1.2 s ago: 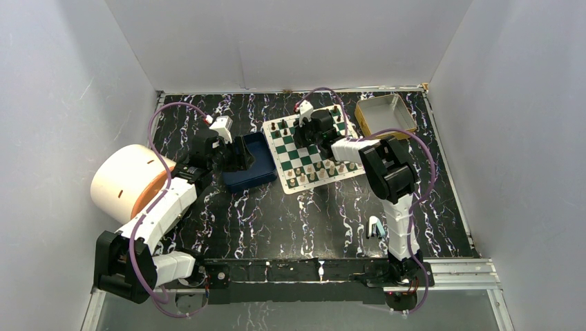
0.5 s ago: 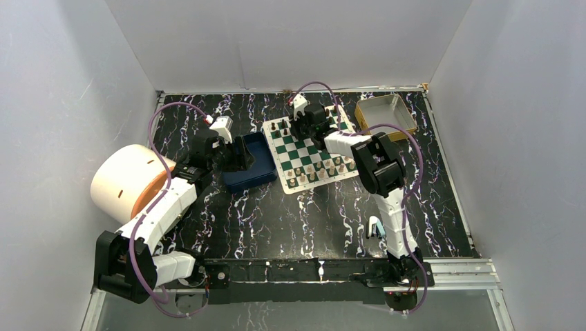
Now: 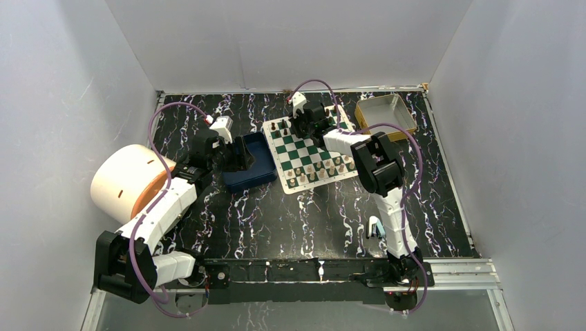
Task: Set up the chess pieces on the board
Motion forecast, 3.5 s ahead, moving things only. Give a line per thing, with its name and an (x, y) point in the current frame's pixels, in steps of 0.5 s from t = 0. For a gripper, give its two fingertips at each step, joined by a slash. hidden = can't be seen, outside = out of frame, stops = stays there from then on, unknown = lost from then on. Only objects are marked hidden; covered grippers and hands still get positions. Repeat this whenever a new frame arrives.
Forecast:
robot's left gripper: (240, 159)/(254, 158) (240, 159)/(254, 158) (240, 159)/(254, 158) (239, 160)/(256, 159) (241, 138)/(264, 137) (247, 146)/(268, 149) (247, 150)/(267, 152) (244, 145)/(265, 147)
robot's right gripper: (293, 128)/(295, 126) (292, 127)/(294, 126) (291, 128)/(296, 125) (290, 122)/(301, 116) (314, 126)/(337, 118) (331, 159)/(354, 160) stops

